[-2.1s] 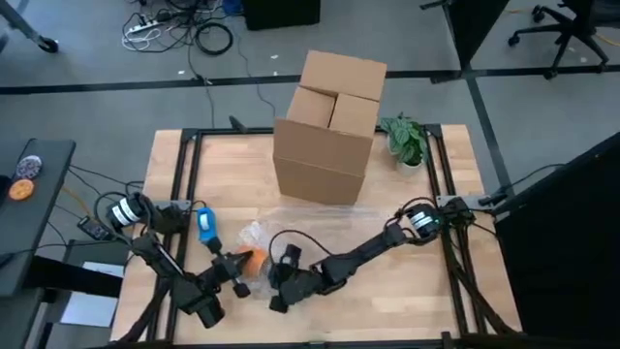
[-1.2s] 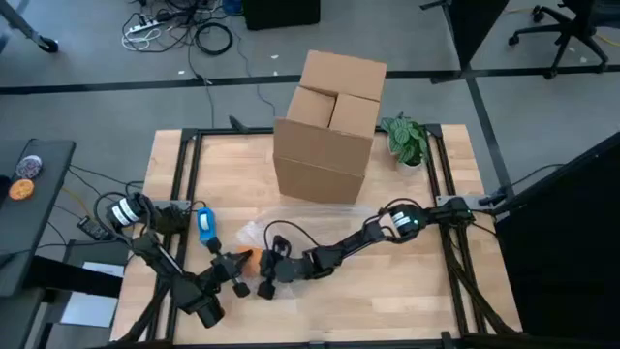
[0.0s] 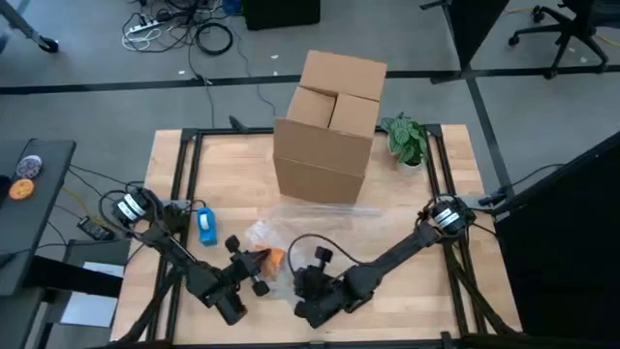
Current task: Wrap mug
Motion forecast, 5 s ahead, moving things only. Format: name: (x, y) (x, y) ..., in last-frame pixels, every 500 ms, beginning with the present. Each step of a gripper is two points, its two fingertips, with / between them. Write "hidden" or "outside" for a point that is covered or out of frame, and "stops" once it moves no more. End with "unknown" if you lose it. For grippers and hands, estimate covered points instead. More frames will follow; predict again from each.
orange mug: (270, 260) (287, 264) (286, 263) (285, 263) (286, 266) (287, 268) (286, 270) (286, 272) stops
clear bubble wrap sheet: (308, 244) (321, 246) (319, 246) (318, 247) (320, 248) (322, 250) (323, 251) (323, 251) (323, 252) (325, 253) (327, 255)
left gripper: (270, 249)/(266, 255) (288, 252)/(284, 258) (287, 252)/(283, 258) (286, 252)/(282, 258) (287, 253)/(283, 259) (288, 254)/(285, 260) stops
right gripper: (294, 280)/(294, 284) (303, 284)/(303, 288) (296, 262)/(296, 267) (295, 256)/(295, 260) (300, 265)/(300, 269) (306, 274)/(306, 277) (309, 274)/(309, 276) (312, 271)/(312, 274) (314, 269)/(314, 272) (304, 273)/(304, 276) (294, 278)/(294, 282)

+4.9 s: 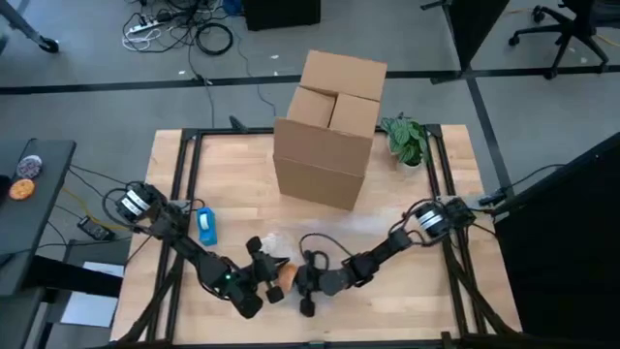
orange mug: (286, 276) (286, 277) (286, 278) (286, 279) (285, 280) (279, 280) (275, 279) (273, 277) (271, 275) (267, 273) (265, 273)
clear bubble wrap sheet: (326, 254) (330, 260) (331, 262) (327, 264) (326, 264) (322, 259) (317, 255) (315, 253) (312, 251) stops
left gripper: (290, 258)/(286, 263) (291, 258)/(287, 263) (291, 258)/(287, 263) (291, 258)/(287, 263) (291, 260)/(287, 264) (288, 260)/(285, 264) (282, 266)/(280, 271) (266, 298)/(267, 302) (255, 308)/(258, 311) (252, 295)/(255, 298) (249, 295)/(251, 298)
right gripper: (294, 277)/(294, 281) (296, 279)/(296, 283) (310, 275)/(313, 284) (302, 281)/(305, 288) (295, 286)/(296, 292) (289, 283)/(289, 289) (284, 281)/(284, 287) (284, 279)/(284, 285) (282, 277)/(282, 283) (278, 276)/(278, 281) (281, 279)/(283, 288)

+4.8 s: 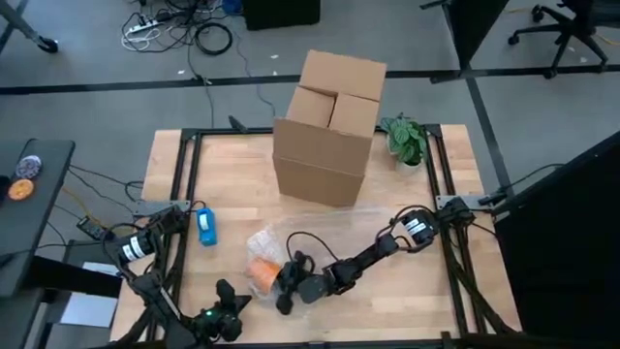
orange mug: (264, 273) (265, 273) (265, 273) (265, 273) (263, 272) (262, 274) (267, 299) (274, 338) (284, 346) (289, 332) (302, 295)
clear bubble wrap sheet: (309, 252) (308, 254) (308, 254) (308, 254) (308, 254) (306, 258) (301, 276) (287, 293) (272, 308) (278, 282) (272, 256)
left gripper: (249, 295)/(252, 298) (248, 297)/(251, 300) (248, 297)/(251, 300) (249, 298)/(252, 301) (249, 292)/(253, 297) (250, 286)/(254, 292) (248, 287)/(251, 290) (254, 283)/(258, 286) (296, 274)/(297, 278) (293, 240)/(294, 245) (266, 215)/(268, 219)
right gripper: (276, 275)/(276, 280) (288, 284)/(294, 300) (286, 269)/(289, 288) (277, 257)/(282, 279) (267, 255)/(275, 281) (264, 260)/(269, 286) (270, 284)/(273, 303) (272, 321)/(289, 336) (280, 336)/(295, 346) (290, 311)/(301, 328) (295, 274)/(308, 289)

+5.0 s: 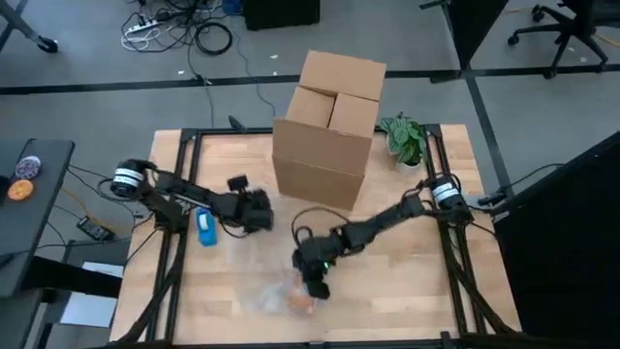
orange mug: (302, 295) (294, 292) (294, 297) (296, 301) (299, 306) (301, 311) (300, 312) (294, 304) (288, 295) (285, 292) (289, 299)
clear bubble wrap sheet: (272, 256) (270, 254) (273, 262) (274, 265) (275, 269) (276, 271) (278, 268) (279, 260) (280, 252) stops
left gripper: (266, 215)/(268, 219) (260, 207)/(262, 211) (258, 209)/(260, 213) (264, 211)/(267, 216) (271, 213)/(275, 220) (275, 212)/(280, 220) (270, 201)/(276, 212) (268, 236)/(272, 249) (265, 272)/(267, 285) (271, 291)/(273, 308) (290, 297)/(292, 316)
right gripper: (295, 274)/(308, 289) (286, 270)/(299, 286) (287, 283)/(303, 294) (289, 288)/(306, 298) (292, 293)/(308, 303) (294, 296)/(310, 306) (299, 290)/(310, 303) (296, 285)/(306, 297) (292, 279)/(301, 292) (290, 276)/(298, 288) (291, 280)/(301, 293)

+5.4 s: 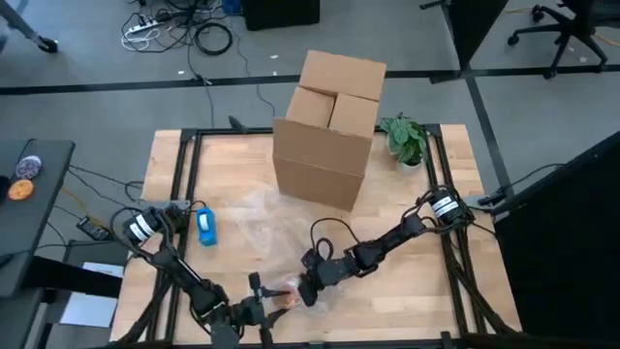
orange mug: (290, 296) (292, 296) (297, 299) (303, 301) (310, 298) stops
clear bubble wrap sheet: (285, 250) (298, 255) (302, 259) (306, 263) (309, 262) stops
left gripper: (291, 293)/(289, 309) (290, 298)/(290, 306) (294, 297)/(295, 306) (300, 296)/(302, 304) (312, 292)/(317, 300) stops
right gripper: (298, 277)/(305, 296) (309, 280)/(311, 298) (312, 279)/(315, 295) (316, 277)/(320, 294) (331, 279)/(332, 296) (348, 283)/(349, 301) (337, 291)/(339, 310) (349, 294)/(351, 311) (361, 297)/(363, 313) (358, 295)/(363, 303) (337, 292)/(341, 299)

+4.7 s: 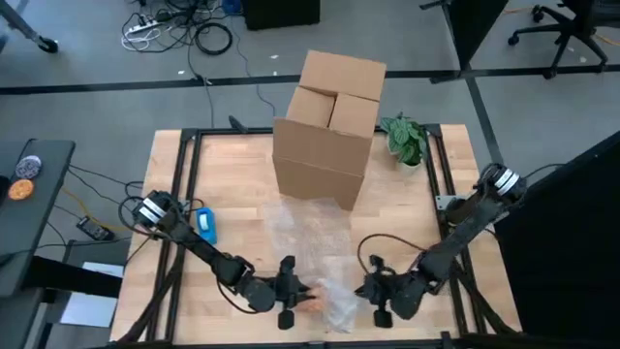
right gripper: (354, 292)/(359, 296) (326, 292)/(328, 301) (328, 299)/(330, 305) (330, 306)/(332, 310) (327, 301)/(329, 303) (327, 296)/(328, 300) (333, 301)/(334, 304) (343, 304)/(344, 307) (341, 301)/(342, 305) (331, 295)/(332, 299) (325, 291)/(326, 296)

